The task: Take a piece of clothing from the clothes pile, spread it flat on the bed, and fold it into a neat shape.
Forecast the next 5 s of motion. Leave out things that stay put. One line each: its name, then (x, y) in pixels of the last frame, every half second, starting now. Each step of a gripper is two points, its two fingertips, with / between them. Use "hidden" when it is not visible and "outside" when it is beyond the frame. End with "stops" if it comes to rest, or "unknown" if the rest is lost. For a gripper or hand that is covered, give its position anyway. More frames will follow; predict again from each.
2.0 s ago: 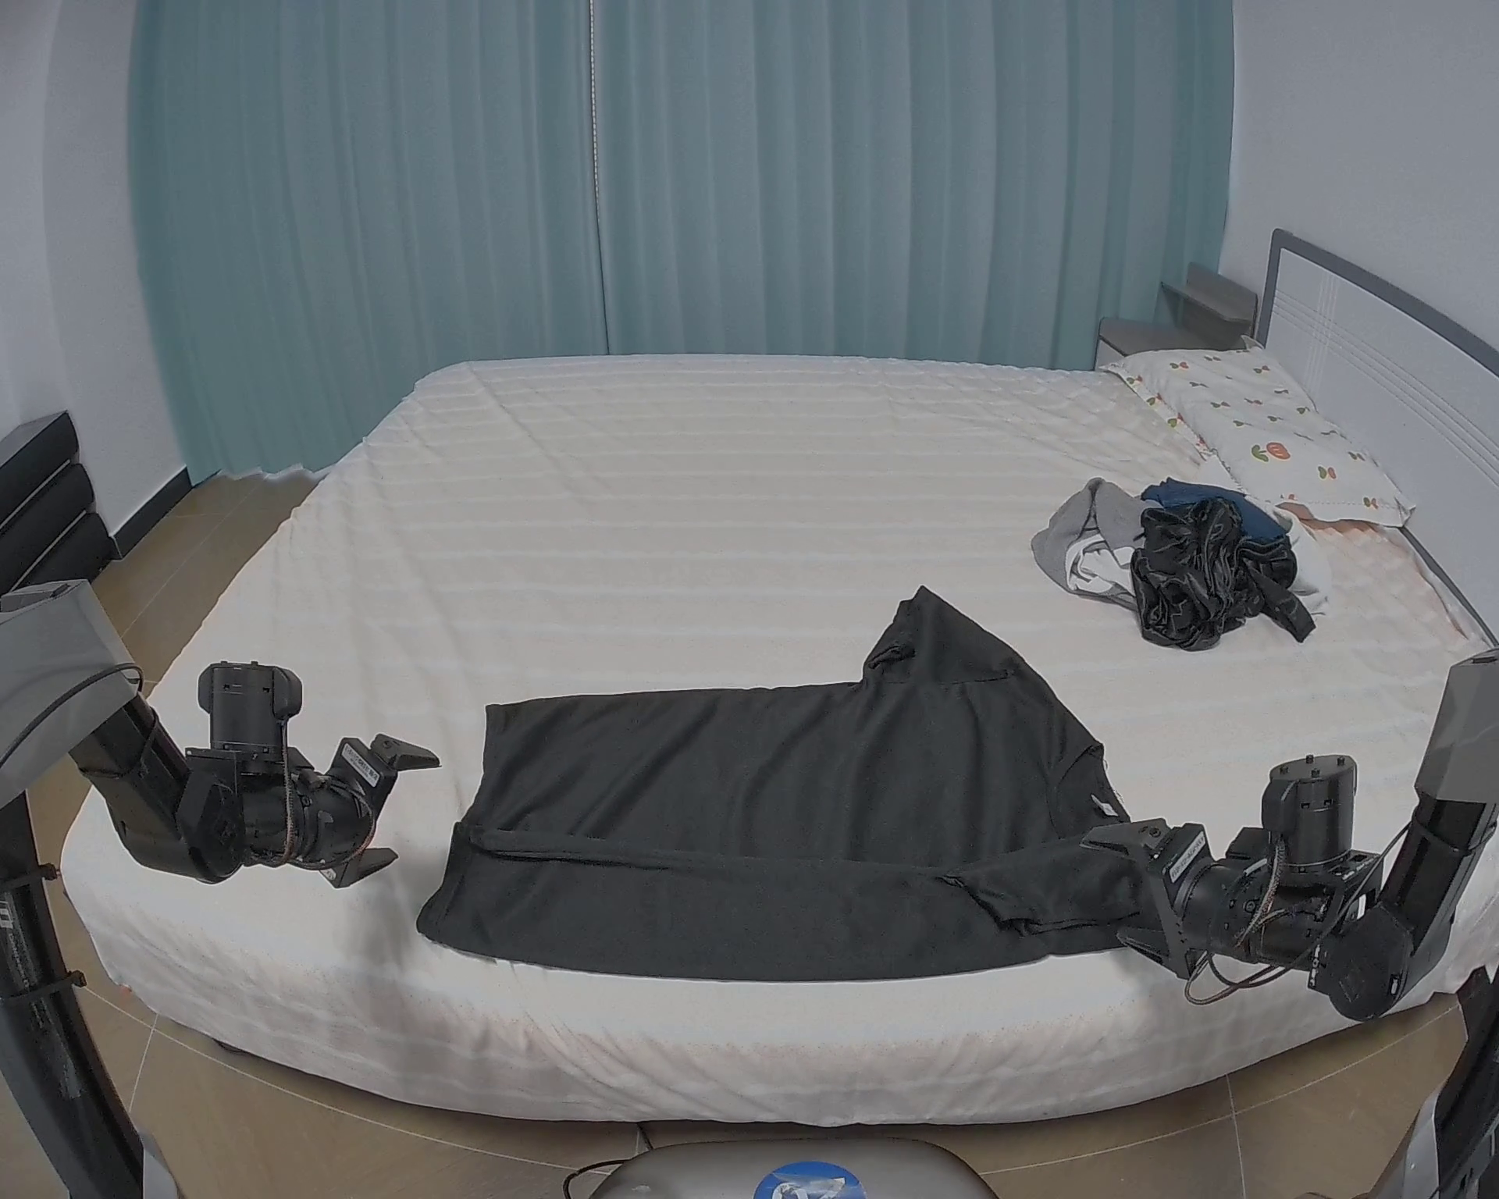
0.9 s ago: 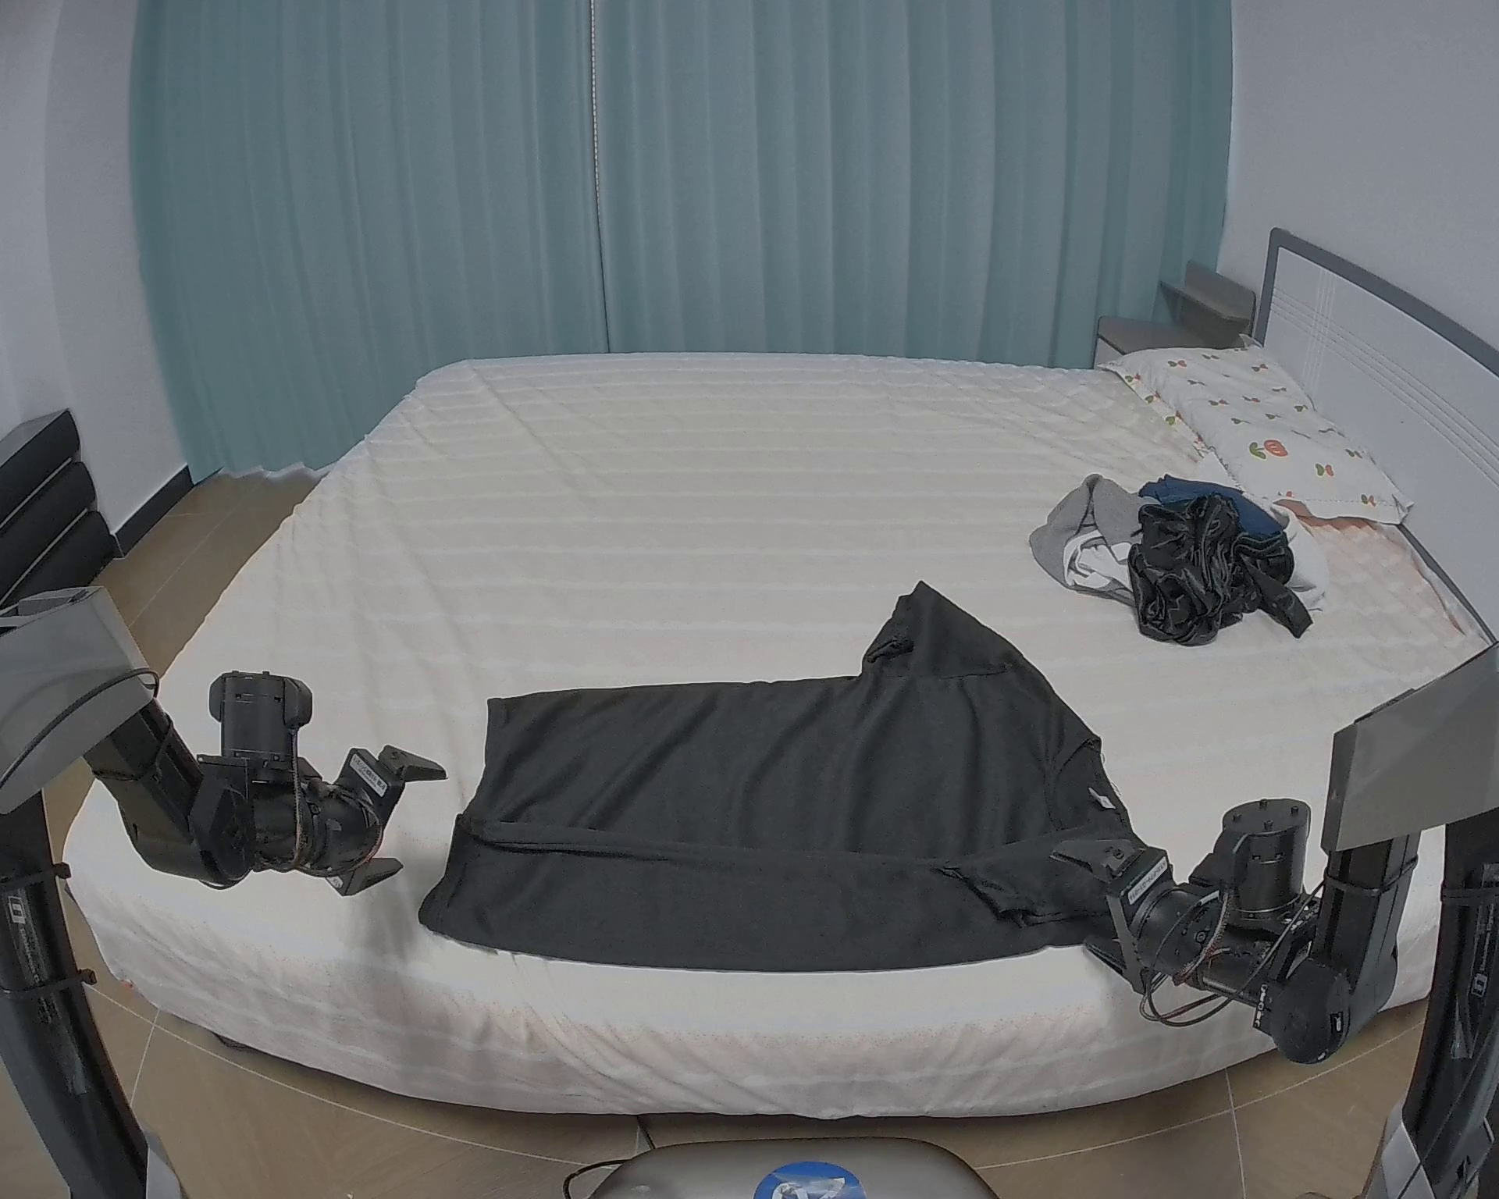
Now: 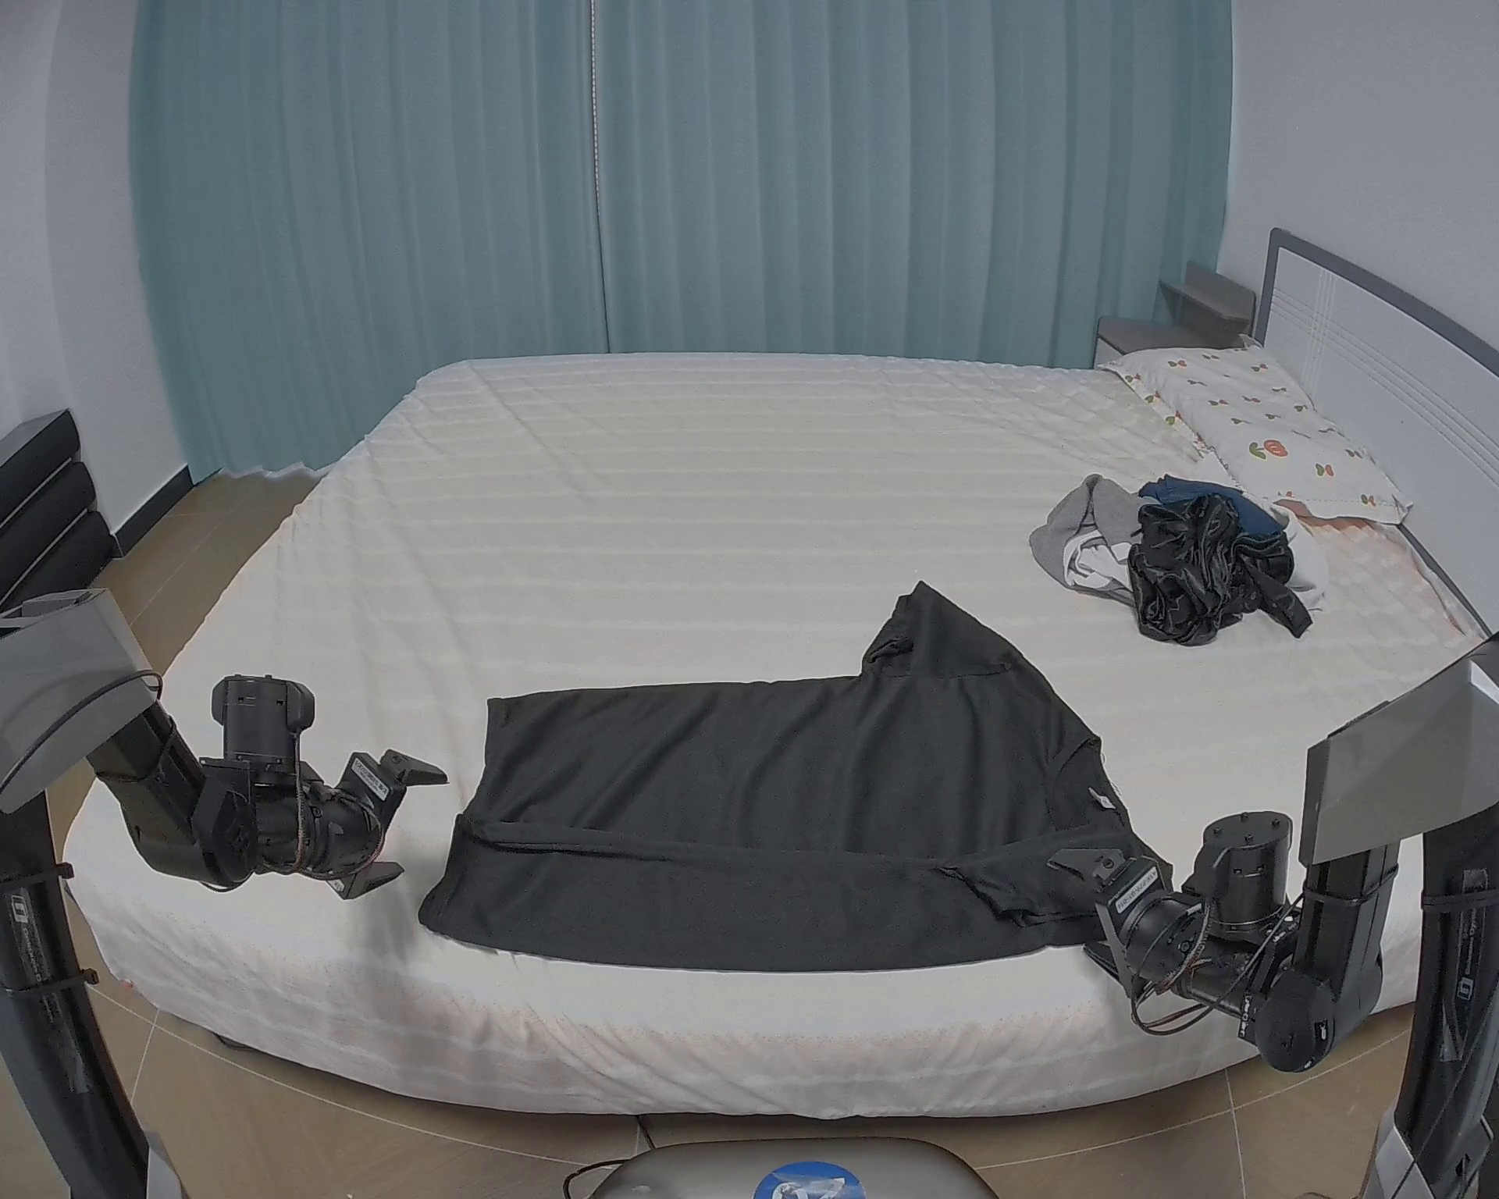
robot's left gripper: (401, 864)/(443, 777) (401, 865)/(443, 778) (401, 865)/(443, 778) (401, 865)/(443, 778) (401, 865)/(443, 778) (401, 865)/(444, 778) (401, 865)/(444, 778) (402, 866)/(444, 779) (401, 866)/(444, 779) (401, 864)/(444, 778) (458, 853)/(507, 765)
robot's right gripper: (1058, 853)/(1089, 937) (1071, 843)/(1100, 930) (1055, 835)/(1084, 920) (1060, 859)/(1071, 888) (1068, 877)/(1070, 881) (1079, 912)/(1083, 918) (1097, 838)/(1144, 907) (1105, 793)/(1147, 860) (1107, 822)/(1111, 828) (1114, 811)/(1126, 829) (1131, 761)/(1172, 825)

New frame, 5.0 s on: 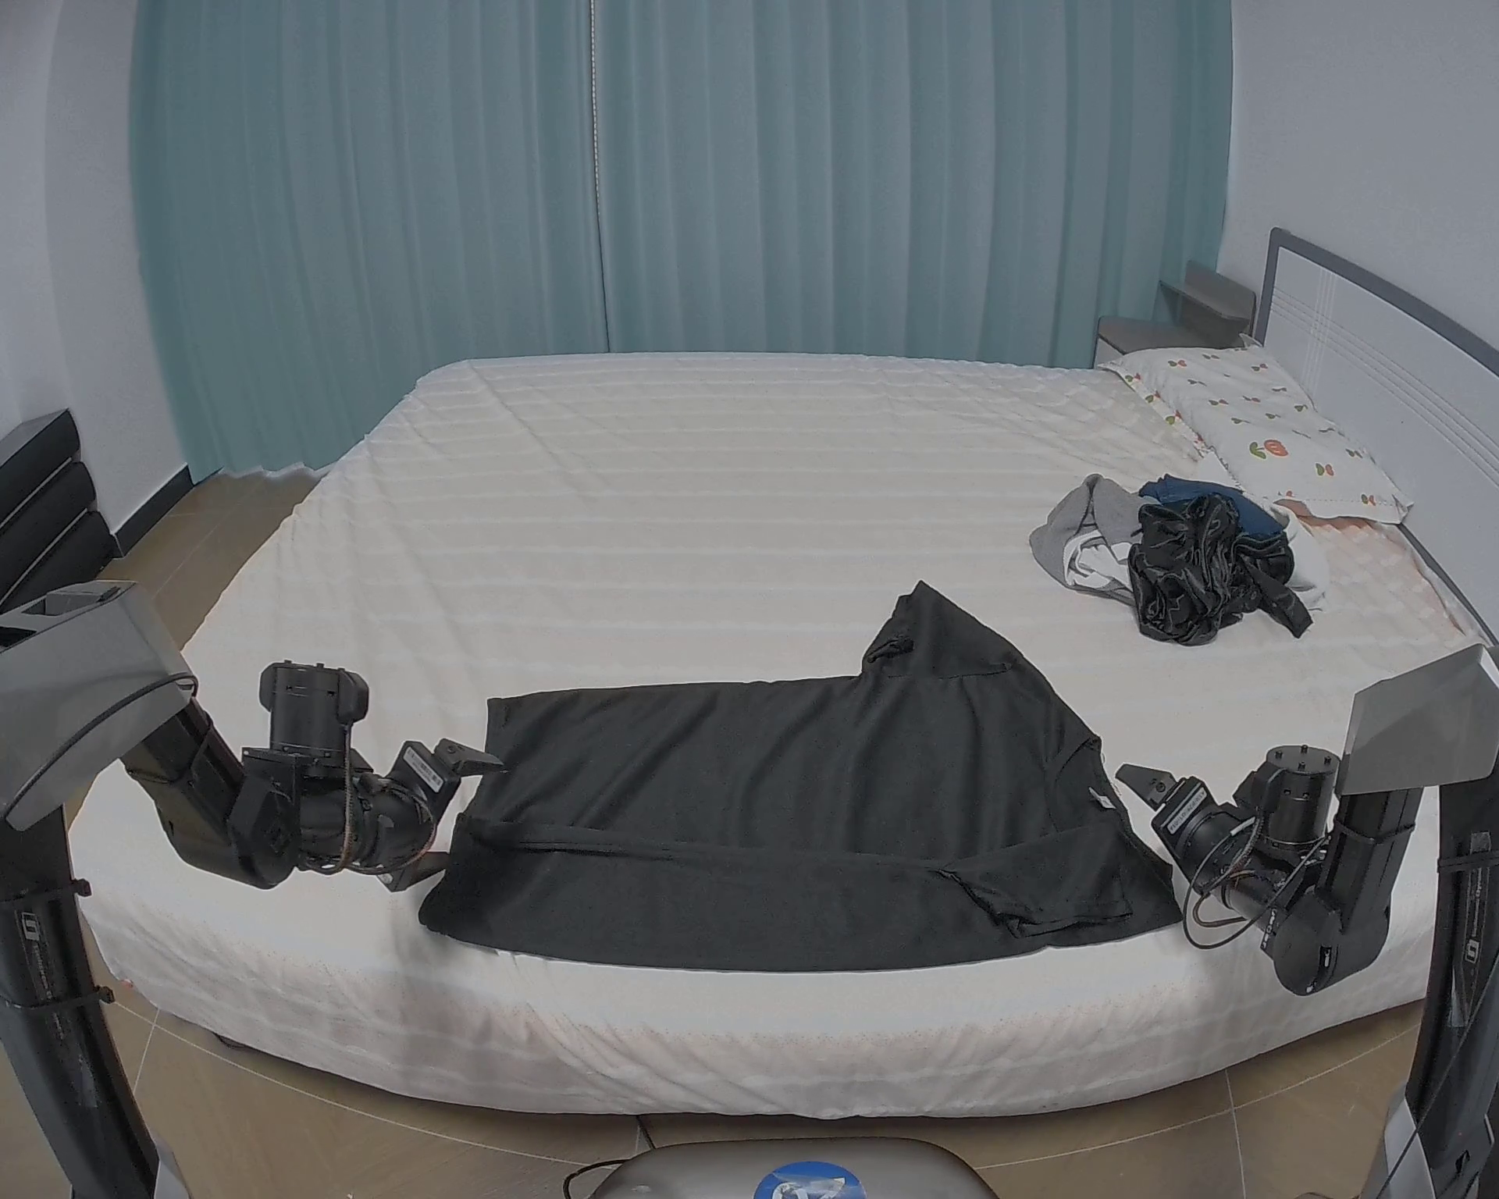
black T-shirt: (815, 815) (815, 815) (815, 815) (817, 808) (817, 808) (817, 808) (816, 810) (815, 813) (815, 823) (817, 863) (817, 877)
robot's left gripper: (458, 853)/(507, 765) (509, 846)/(567, 763) (488, 822)/(536, 737) (462, 808)/(501, 720) (429, 850)/(485, 774) (424, 885)/(493, 833) (441, 918)/(445, 915) (409, 930)/(466, 897) (399, 888)/(465, 823) (397, 883)/(463, 817) (398, 872)/(463, 805)

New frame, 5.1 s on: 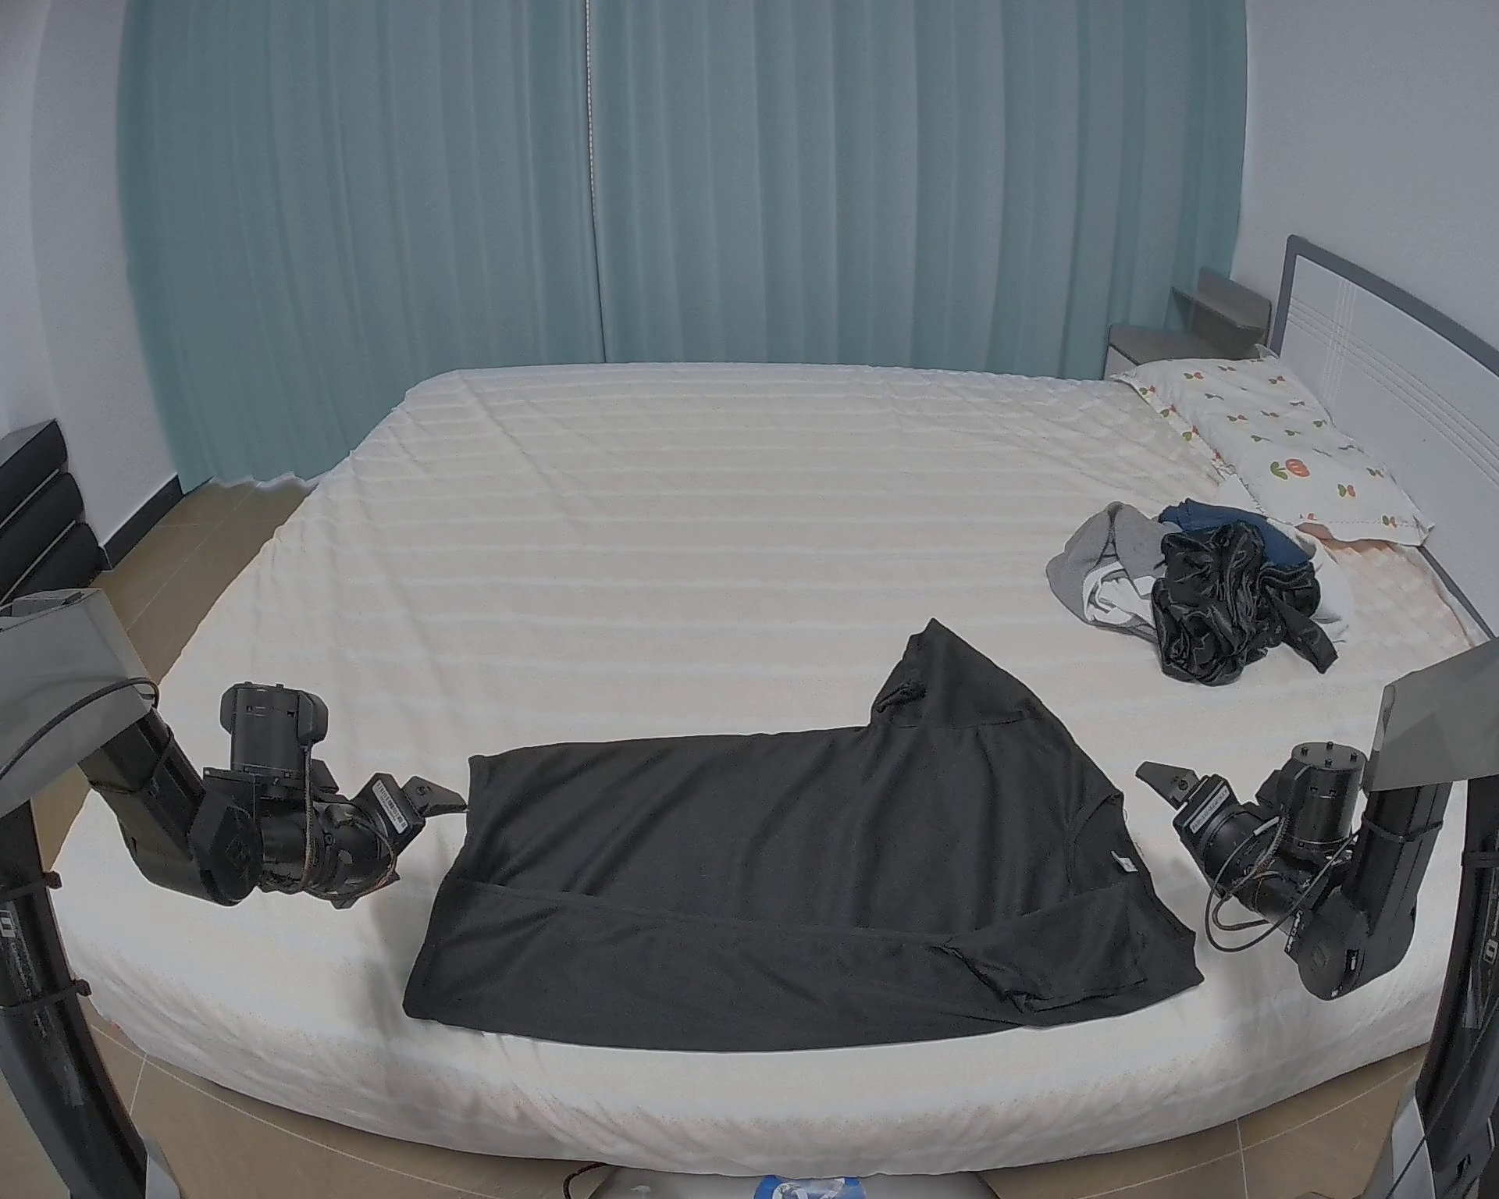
black T-shirt: (817, 878) (841, 883) (854, 886) (839, 889) (820, 894) stops
robot's left gripper: (397, 871)/(462, 803) (395, 873)/(460, 805) (412, 875)/(474, 801) (427, 866)/(487, 789) (426, 815)/(484, 738) (442, 768)/(502, 713) (475, 761)/(532, 717) (469, 761)/(527, 721) (476, 773)/(531, 739) (493, 753)/(497, 751) (479, 746)/(483, 744)
robot's right gripper: (1146, 763)/(1186, 829) (1146, 763)/(1186, 829) (1146, 762)/(1186, 828) (1145, 763)/(1186, 829) (1139, 763)/(1181, 829) (1125, 774)/(1172, 833) (1119, 785)/(1172, 837) (1107, 773)/(1164, 818) (1099, 751)/(1157, 797) (1065, 714)/(1125, 760) (1024, 675)/(1092, 705)

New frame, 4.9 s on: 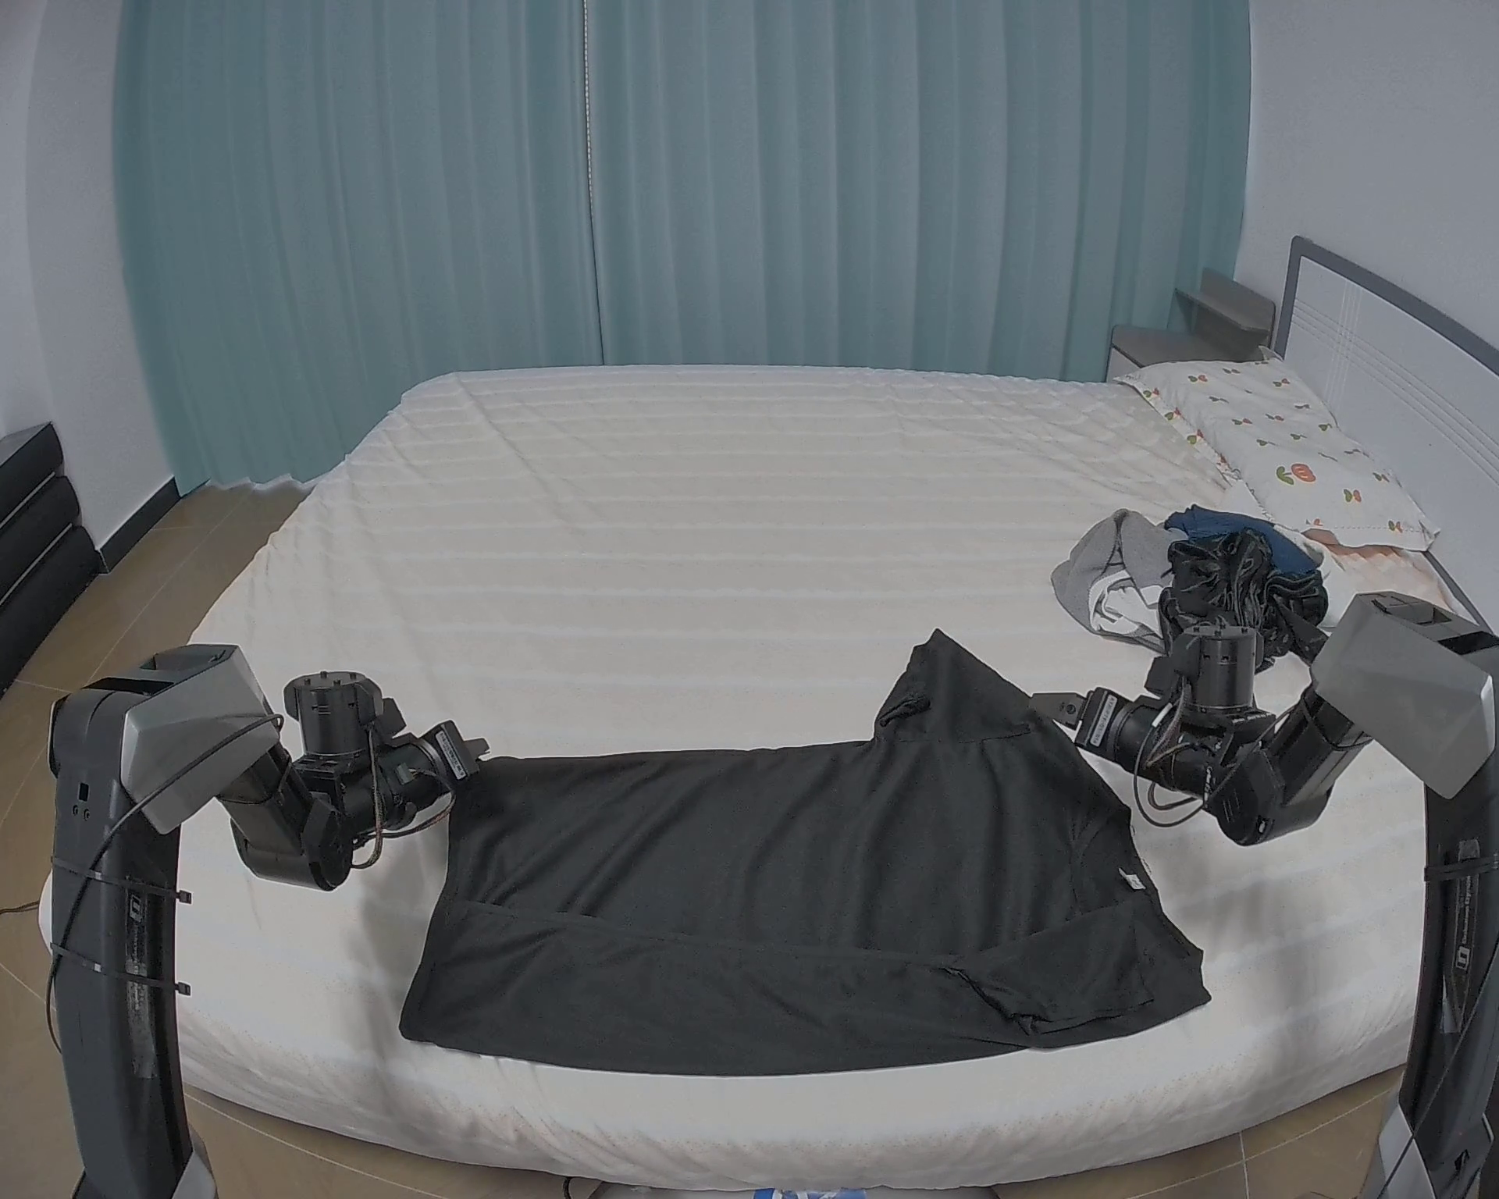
robot's left gripper: (481, 746)/(484, 743) (477, 750)/(480, 747) (475, 745)/(479, 742) (467, 732)/(471, 730) (449, 727)/(453, 724) (440, 709)/(444, 706) (436, 704)/(440, 703) (455, 709)/(460, 708) (460, 722)/(464, 720) (437, 730)/(442, 729) (429, 734)/(434, 733)
robot's right gripper: (1034, 684)/(1101, 716) (1001, 678)/(1069, 708) (1033, 695)/(1037, 697) (1065, 668)/(1069, 670) (1079, 650)/(1082, 653) (1089, 642)/(1092, 644) (1098, 686)/(1102, 688) (1105, 663)/(1108, 665) (1103, 689)/(1106, 691) (1113, 681)/(1116, 684) (1094, 698)/(1098, 701)

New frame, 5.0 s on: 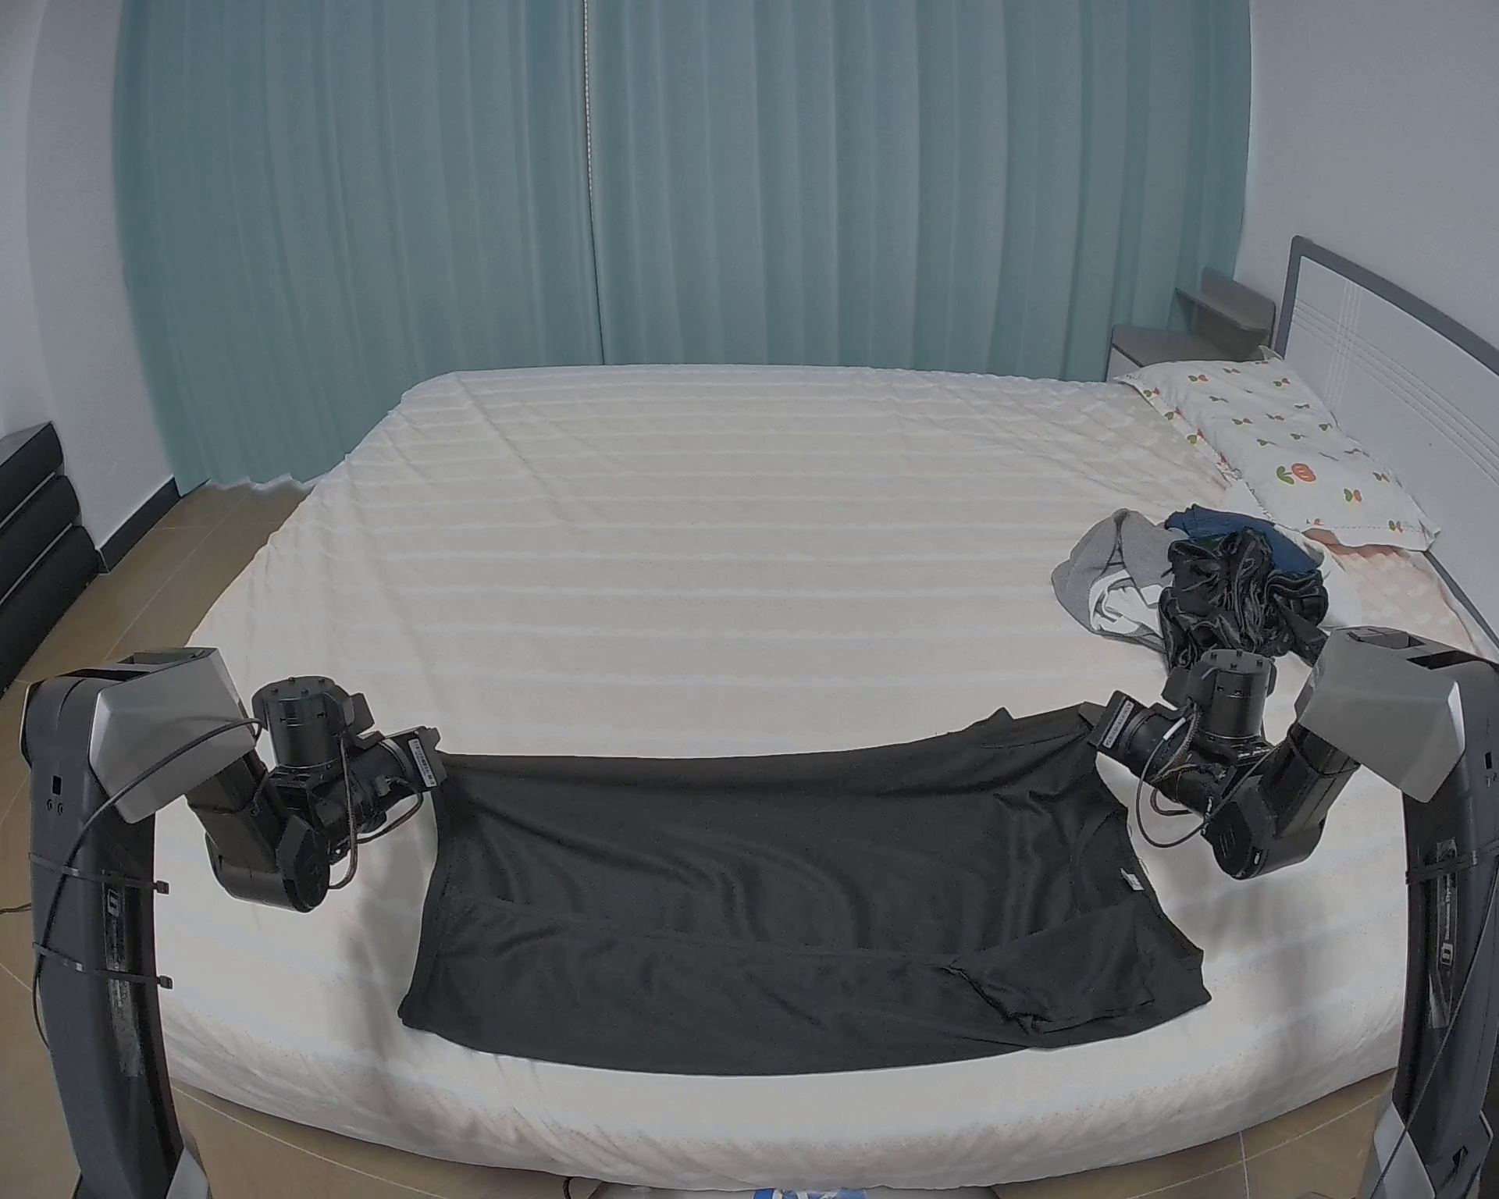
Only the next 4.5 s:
black T-shirt: (808, 902) (808, 913) (808, 935) (807, 947) stops
robot's left gripper: (429, 734)/(434, 733) (416, 750)/(421, 749) (397, 811)/(402, 811) (406, 902)/(413, 904) (360, 903)/(449, 924) (320, 836)/(404, 826) (393, 839)/(459, 794) (419, 856)/(480, 803) (421, 876)/(483, 823) (445, 853)/(448, 850)
robot's right gripper: (1094, 698)/(1098, 701) (1113, 726)/(1117, 729) (1129, 803)/(1133, 804) (1128, 873)/(1132, 873) (1112, 857)/(1176, 875) (1150, 781)/(1195, 826) (1123, 764)/(1161, 818) (1104, 772)/(1139, 831) stops

